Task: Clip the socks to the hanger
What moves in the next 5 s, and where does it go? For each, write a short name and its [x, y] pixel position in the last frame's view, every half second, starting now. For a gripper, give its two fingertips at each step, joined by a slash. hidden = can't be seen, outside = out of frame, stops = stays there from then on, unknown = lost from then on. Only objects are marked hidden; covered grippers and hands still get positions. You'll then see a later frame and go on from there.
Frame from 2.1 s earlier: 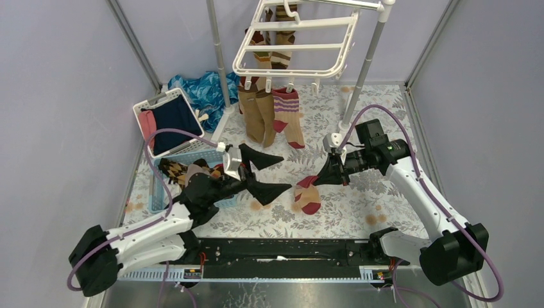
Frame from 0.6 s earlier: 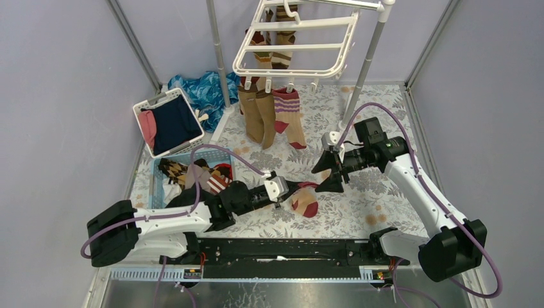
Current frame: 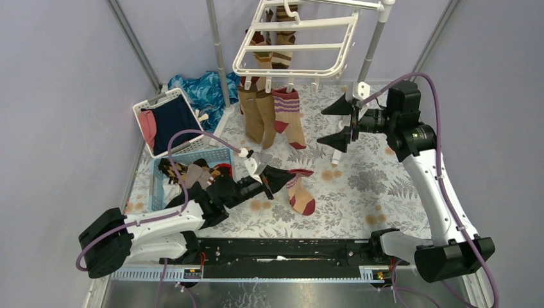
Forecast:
tan sock with red toe and striped cuff: [300, 192] [302, 191] [296, 182] [293, 178] [293, 178] [292, 177] [296, 174] [299, 157] [302, 151] stops
robot's left gripper: [295, 173]/[295, 173] [298, 172]/[298, 172] [293, 165]/[293, 165] [291, 163]/[291, 163] [292, 164]/[292, 164] [293, 164]/[293, 164] [293, 162]/[293, 162] [299, 135]/[299, 135] stops
robot's right gripper: [317, 140]/[321, 113] [315, 143]/[320, 120] [313, 118]/[326, 92] [308, 100]/[321, 75] [306, 90]/[322, 67] [306, 85]/[318, 67] [310, 79]/[314, 73] [309, 79]/[313, 73] [306, 86]/[314, 70] [305, 86]/[312, 73] [307, 81]/[309, 78]

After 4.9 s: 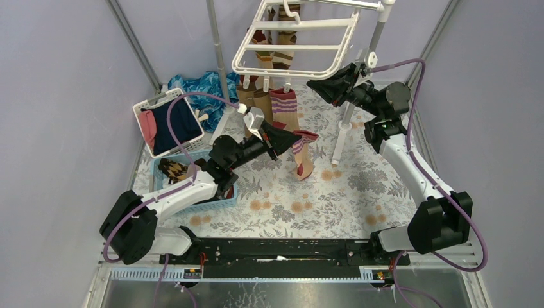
tan sock with red toe and striped cuff: [303, 154] [296, 135] [299, 132] [301, 130] [304, 127] [305, 126] [305, 123] stops
robot's left gripper: [300, 133]/[300, 133] [295, 117]/[295, 117] [301, 109]/[301, 109] [303, 105]/[303, 105] [303, 102]/[303, 102] [303, 100]/[303, 100] [303, 99]/[303, 99] [302, 96]/[302, 96] [299, 96]/[302, 99] [278, 118]/[284, 129] [247, 146]/[262, 159]
robot's right gripper: [307, 81]/[309, 78] [306, 84]/[307, 80] [306, 84]/[307, 81] [306, 85]/[307, 81] [306, 85]/[307, 82] [305, 86]/[307, 82] [305, 86]/[307, 82] [304, 89]/[308, 79] [302, 98]/[311, 74] [318, 126]/[326, 97] [327, 140]/[339, 118]

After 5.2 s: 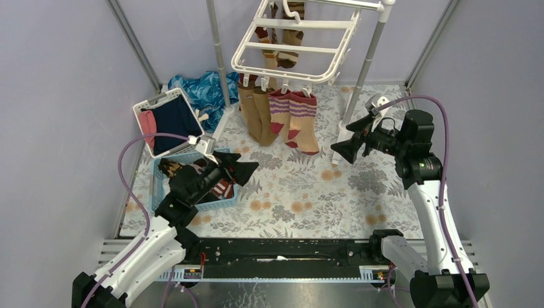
tan sock with red toe and striped cuff: [303, 123] [307, 121] [312, 119] [316, 117] [318, 115] [320, 114] [322, 114] [324, 113] [326, 112] stops
grey sock with orange striped cuff: [215, 183] [215, 183] [215, 183] [215, 183] [215, 183] [215, 183] [215, 181] [216, 172] [218, 164] [217, 177] [216, 178]
robot's left gripper: [241, 155]/[258, 163] [232, 169]/[249, 170] [227, 172]/[242, 169] [212, 168]/[228, 160] [201, 174]/[213, 166] [204, 175]/[212, 170] [211, 181]/[214, 179] [209, 160]/[209, 160] [211, 157]/[211, 157] [193, 176]/[206, 167] [220, 154]/[235, 154]
robot's right gripper: [331, 145]/[346, 127] [332, 167]/[344, 153] [335, 169]/[348, 151] [335, 171]/[348, 153] [332, 173]/[345, 155] [332, 173]/[346, 154] [331, 173]/[344, 155] [330, 177]/[341, 160] [328, 181]/[337, 164] stops

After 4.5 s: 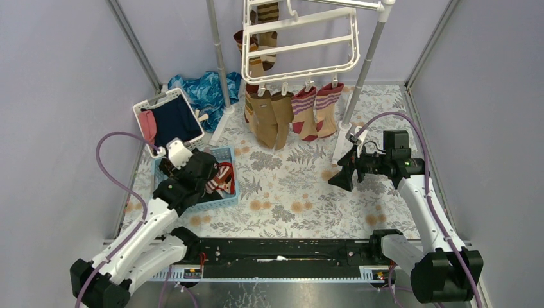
grey sock with orange striped cuff: [217, 178] [216, 178] [214, 178] [213, 179] [217, 170] [237, 164] [295, 183] [312, 175] [296, 201] [299, 207] [304, 208]
robot's left gripper: [194, 174]/[207, 164] [223, 153]/[236, 153] [219, 164]/[229, 171] [220, 168]/[221, 169] [211, 152]/[211, 152] [242, 149]/[242, 149] [296, 164]/[296, 164] [314, 164]/[314, 164] [308, 182]/[308, 182] [311, 193]/[311, 193] [303, 175]/[305, 193]
robot's right gripper: [328, 182]/[337, 164] [328, 182]/[337, 164] [327, 182]/[336, 164] [327, 182]/[336, 164] [327, 182]/[336, 164] [326, 185]/[332, 163] [329, 178]/[329, 150] [329, 182]/[326, 156] [328, 189]/[323, 161] [319, 192]/[313, 175] [317, 182]/[317, 182]

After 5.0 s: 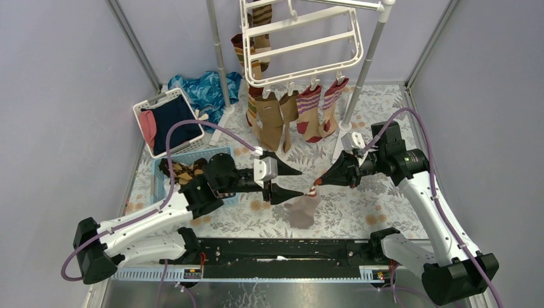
grey sock with orange striped cuff: [304, 208] [309, 201] [313, 195] [308, 195] [298, 196] [307, 202] [309, 196] [321, 184] [341, 164] [354, 152] [353, 153]
robot's left gripper: [303, 175]/[305, 194] [314, 167]/[322, 184] [312, 178]/[324, 188] [311, 177]/[311, 177] [294, 182]/[294, 182] [307, 191]/[307, 191] [307, 189]/[307, 189] [294, 172]/[304, 197] [288, 117]/[306, 144] [319, 49]/[340, 77] [331, 53]/[351, 74]
robot's right gripper: [317, 182]/[317, 182] [317, 179]/[317, 179] [316, 173]/[316, 173] [316, 173]/[316, 172] [318, 199]/[311, 174] [317, 193]/[310, 172] [314, 185]/[314, 185] [324, 167]/[324, 167] [358, 146]/[358, 146] [367, 137]/[367, 137] [366, 138]/[366, 138]

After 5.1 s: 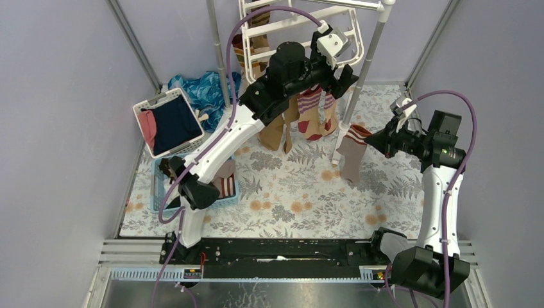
tan sock with red toe and striped cuff: [333, 106] [333, 106] [333, 107] [336, 107] [333, 104] [335, 106] [329, 106] [316, 108] [294, 111] [284, 113] [281, 115]
white plastic clip hanger: [301, 39] [301, 39] [299, 39] [302, 39] [301, 39] [301, 39] [296, 38] [287, 36] [275, 35] stops
robot's left gripper: [332, 53]/[352, 73] [338, 56]/[346, 65] [322, 62]/[325, 65] [266, 50]/[290, 69] [229, 80]/[248, 78] [243, 79]/[260, 64] [249, 78]/[254, 73] [229, 67]/[233, 64] [210, 55]/[214, 52] [188, 61]/[204, 49] [200, 48]/[224, 56]

